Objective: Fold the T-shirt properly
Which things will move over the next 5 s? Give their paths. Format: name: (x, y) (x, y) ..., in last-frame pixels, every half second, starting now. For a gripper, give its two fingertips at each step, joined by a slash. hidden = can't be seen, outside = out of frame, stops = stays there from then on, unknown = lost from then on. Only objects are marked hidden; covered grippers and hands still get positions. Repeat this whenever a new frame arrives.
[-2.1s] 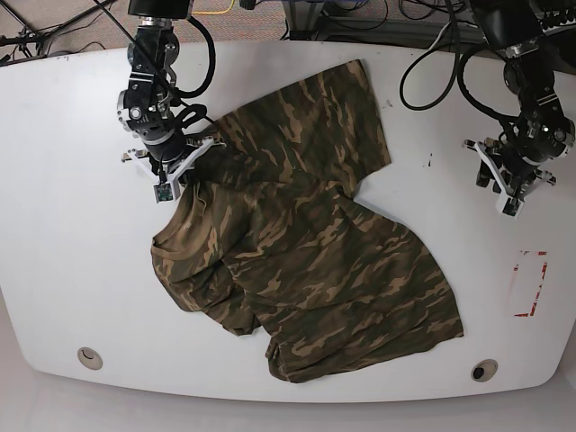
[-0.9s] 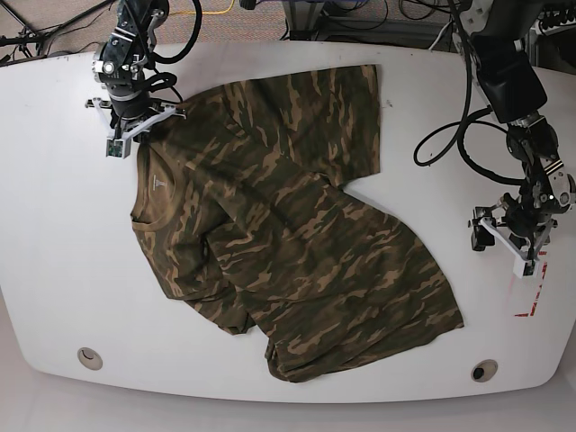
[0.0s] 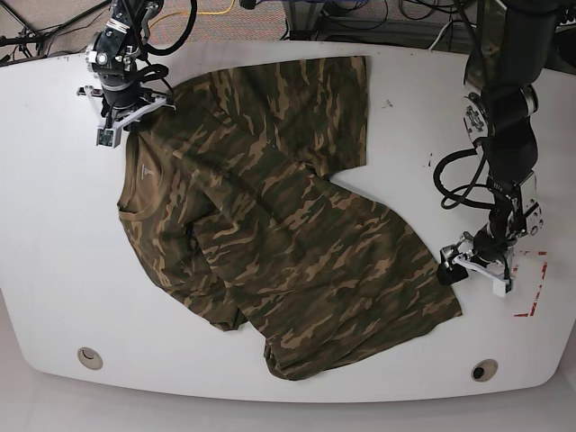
camouflage T-shirt: (278, 214) (278, 214) (278, 214) (277, 213) (291, 214) (310, 224) (317, 227) (322, 219) (325, 212) stops
robot's left gripper: (475, 275)/(447, 286) (455, 279)/(427, 289) (437, 281)/(413, 288) (422, 278)/(421, 279) (444, 272)/(444, 272) (487, 271)/(486, 271) (497, 268)/(496, 268) (498, 235)/(497, 235) (500, 218)/(499, 218) (499, 214)/(498, 214) (501, 205)/(500, 205)
robot's right gripper: (132, 131)/(130, 131) (133, 132)/(131, 132) (133, 133)/(132, 132) (132, 139)/(130, 139) (134, 155)/(132, 155) (130, 193)/(128, 193) (131, 221)/(129, 220) (146, 183)/(141, 182) (182, 177)/(145, 169) (191, 146)/(161, 135) (210, 153)/(182, 143)

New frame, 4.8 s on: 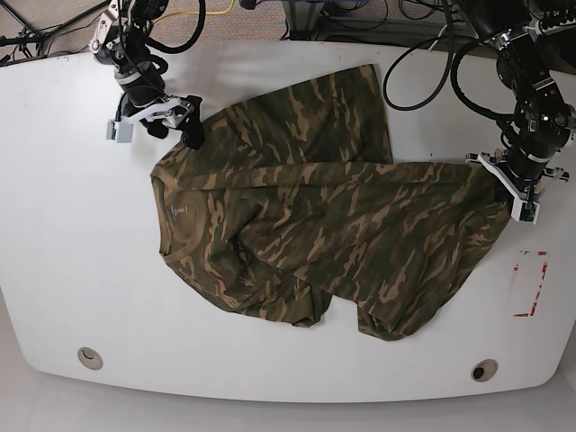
camouflage T-shirt: (326, 210) (328, 207) (328, 206) (325, 193) (321, 186) (321, 182) stops
robot's left gripper: (501, 209)/(500, 209) (502, 201)/(501, 201) (501, 198)/(500, 197) (501, 197)/(500, 197) (505, 197)/(489, 194) (491, 182)/(485, 180) (546, 156)/(513, 149) (568, 182)/(540, 182) (544, 185)/(519, 188) (534, 183)/(509, 185) (523, 184)/(510, 185)
robot's right gripper: (194, 149)/(165, 138) (219, 160)/(192, 150) (209, 151)/(204, 150) (189, 127)/(189, 126) (174, 115)/(173, 115) (172, 112)/(171, 112) (165, 116)/(164, 116) (169, 117)/(168, 116) (170, 119)/(170, 119) (170, 119)/(170, 119) (170, 125)/(169, 125)

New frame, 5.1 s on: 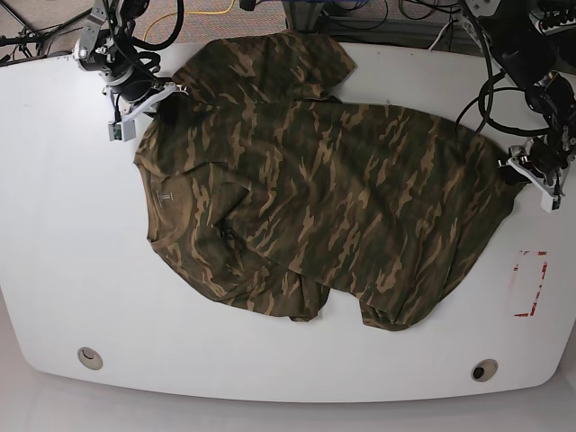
camouflage T-shirt: (323, 180) (323, 179) (324, 182) (327, 186) (331, 211) (342, 265) (353, 319) (346, 353) (335, 382) (337, 373) (315, 291)
robot's left gripper: (519, 185)/(508, 187) (512, 188)/(511, 188) (527, 190)/(526, 190) (544, 216)/(543, 216) (554, 256)/(553, 255) (566, 329)/(565, 329) outside outside outside outside (563, 343)/(562, 343)
robot's right gripper: (170, 125)/(169, 124) (170, 124)/(169, 124) (173, 133)/(172, 133) (166, 151)/(165, 151) (142, 204)/(141, 204) (117, 280)/(116, 280) (98, 374)/(97, 374) outside outside (61, 418)/(60, 418) (108, 282)/(107, 282)

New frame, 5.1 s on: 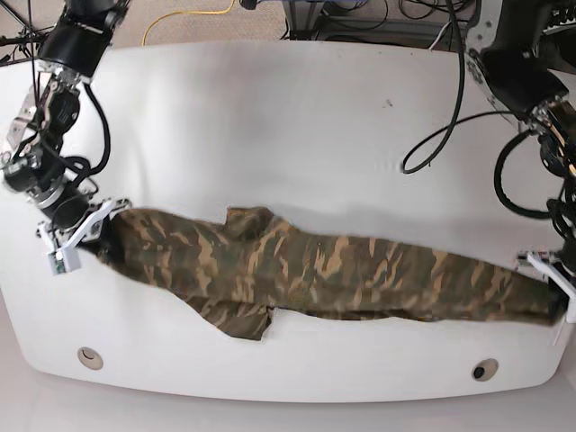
camouflage T-shirt: (311, 274) (328, 217) (335, 192) (333, 183) (339, 168) (341, 162) (337, 165) (333, 170) (329, 173) (324, 180) (318, 189)
robot's left gripper: (555, 317)/(554, 317) (537, 201)/(536, 201) (547, 132)/(546, 132) (544, 108)/(543, 108) (559, 91)/(558, 91) (565, 93)/(564, 93) (564, 116)/(564, 116) (551, 154)/(550, 154) (549, 162)/(548, 162) (551, 177)/(550, 177) (537, 198)/(536, 197)
robot's right gripper: (119, 258)/(118, 259) (151, 172)/(150, 172) (160, 122)/(159, 123) (161, 108)/(160, 108) (163, 82)/(162, 82) (165, 76)/(164, 76) (170, 81)/(169, 81) (172, 91)/(172, 91) (173, 93)/(172, 93) (164, 104)/(163, 104) (155, 118)/(154, 118)

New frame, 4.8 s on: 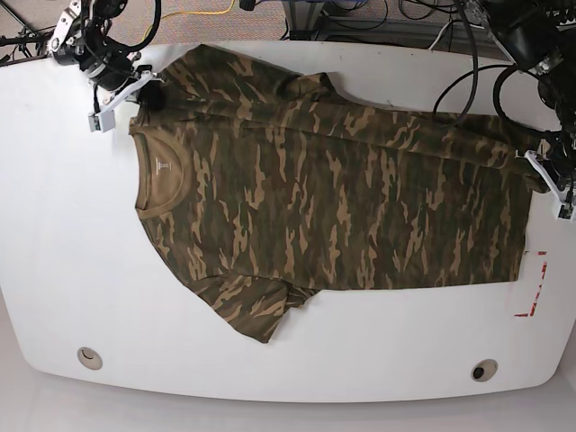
camouflage T-shirt: (320, 187) (315, 192) (315, 192) (315, 192) (315, 192) (315, 192) (313, 186) (311, 184) (314, 190) (319, 196) (319, 214)
robot's left gripper: (545, 191)/(544, 191) (520, 206)/(519, 206) (524, 204)/(514, 201) (523, 206)/(520, 205) (525, 206)/(522, 206) (524, 202)/(521, 201) (524, 202)/(520, 201) (524, 202)/(521, 201) (524, 202)/(521, 201) (523, 209)/(520, 208) (520, 203)/(517, 202)
robot's right gripper: (154, 113)/(153, 112) (156, 127)/(152, 126) (175, 129)/(140, 126) (179, 85)/(151, 77) (205, 86)/(180, 79) (218, 91)/(197, 87) (212, 71)/(211, 71) (208, 73)/(207, 73) (200, 111)/(200, 111) (196, 134)/(195, 135) (181, 170)/(181, 170)

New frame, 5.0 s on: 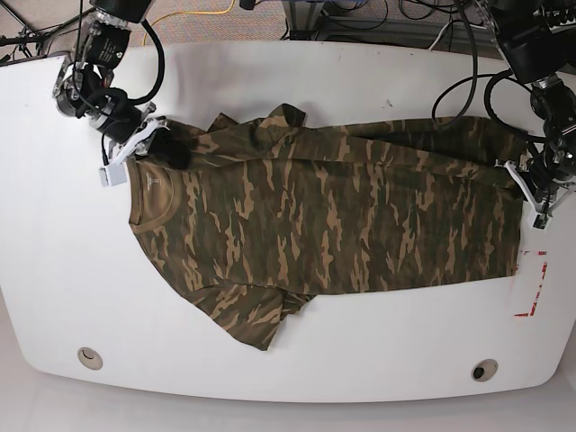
robot's left gripper: (520, 203)/(517, 202) (515, 201)/(511, 200) (515, 201)/(511, 200) (516, 203)/(513, 202) (518, 203)/(515, 202) (518, 203)/(515, 202) (520, 202)/(517, 201) (545, 206)/(542, 205) (552, 219)/(549, 218) (563, 235)/(547, 231) outside/(561, 253)
robot's right gripper: (181, 170)/(181, 170) (186, 202)/(184, 202) (180, 219)/(170, 216) (162, 221)/(149, 215) (157, 185)/(141, 183) (143, 168)/(118, 171) (142, 165)/(134, 166) (141, 165)/(137, 165) (143, 163)/(138, 164) stops

